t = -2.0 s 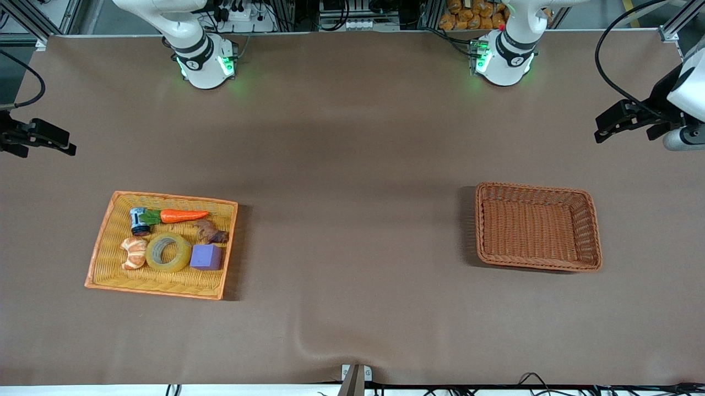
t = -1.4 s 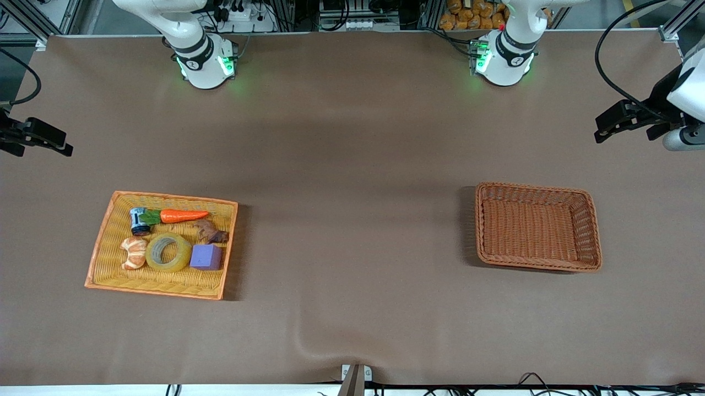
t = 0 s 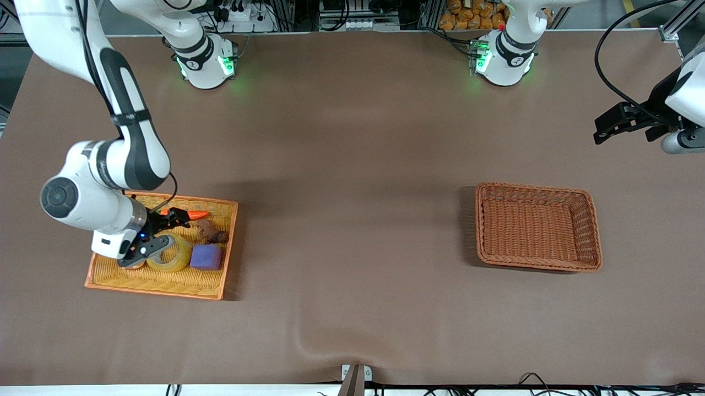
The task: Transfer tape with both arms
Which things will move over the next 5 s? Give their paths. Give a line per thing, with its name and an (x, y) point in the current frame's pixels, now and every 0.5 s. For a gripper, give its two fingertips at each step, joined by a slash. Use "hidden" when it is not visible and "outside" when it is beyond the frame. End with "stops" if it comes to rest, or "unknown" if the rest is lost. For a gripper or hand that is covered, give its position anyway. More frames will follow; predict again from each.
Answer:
yellow tape roll: (169, 252) (169, 252) (169, 252) (194, 246) (270, 226) (327, 210) (347, 206) stops
robot's left gripper: (597, 140)/(645, 137) (597, 140)/(645, 137) (599, 140)/(647, 137) (583, 137)/(630, 135) (575, 128)/(622, 125) (572, 133)/(618, 130) (572, 140)/(618, 136) (510, 188)/(552, 189) (409, 216)/(444, 216) (353, 211)/(385, 212) (343, 207)/(373, 208)
robot's right gripper: (157, 240)/(186, 225) (164, 255)/(189, 236) (172, 251)/(187, 241) (169, 243)/(175, 239) (247, 224)/(255, 221) (348, 205)/(355, 205) (353, 207)/(367, 206) (278, 219)/(311, 217) (162, 211)/(199, 213) (88, 186)/(128, 189) (58, 177)/(100, 180)

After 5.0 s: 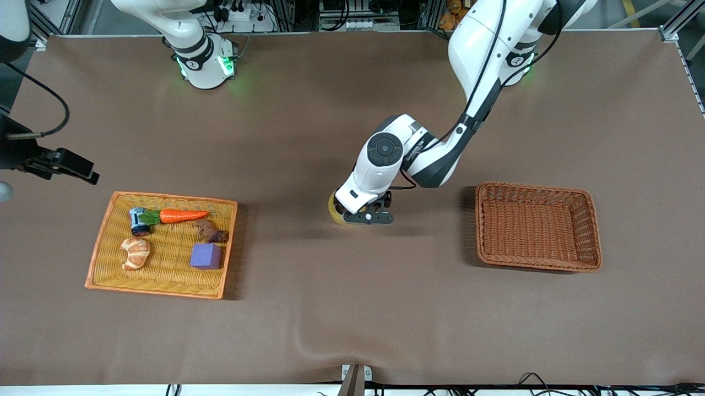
yellow tape roll: (347, 206) (347, 206) (365, 213) (386, 222) (430, 223) (480, 222) (529, 220) (543, 219) stops
robot's left gripper: (343, 207)/(373, 208) (344, 207)/(372, 208) (353, 210)/(363, 211) (389, 224)/(396, 223) (498, 227)/(506, 225) (545, 226)/(552, 224) (557, 220)/(564, 220) (556, 228)/(579, 227) (595, 228)/(633, 227) (643, 180)/(693, 176) (644, 154)/(696, 149)
robot's right gripper: (54, 176)/(96, 180) (38, 165)/(80, 167) (35, 163)/(78, 164) (41, 164)/(85, 164) (35, 166)/(80, 167) (34, 169)/(78, 169) (32, 169)/(75, 170) (40, 170)/(82, 170) (47, 170)/(90, 170) stops

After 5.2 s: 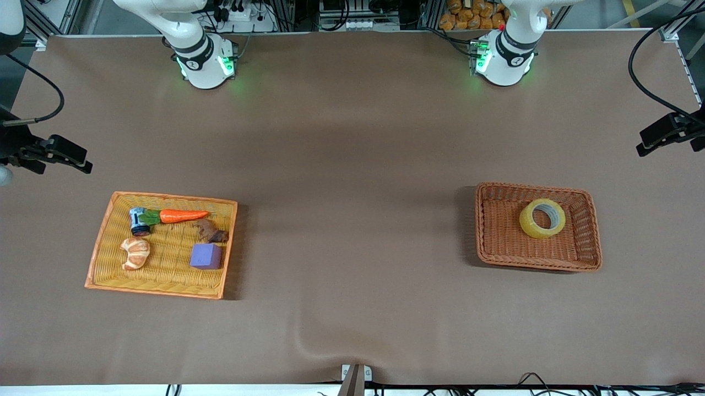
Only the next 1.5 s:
robot's left gripper: (641, 153)/(692, 147) (631, 141)/(680, 136) (624, 135)/(672, 131) (623, 135)/(672, 131)

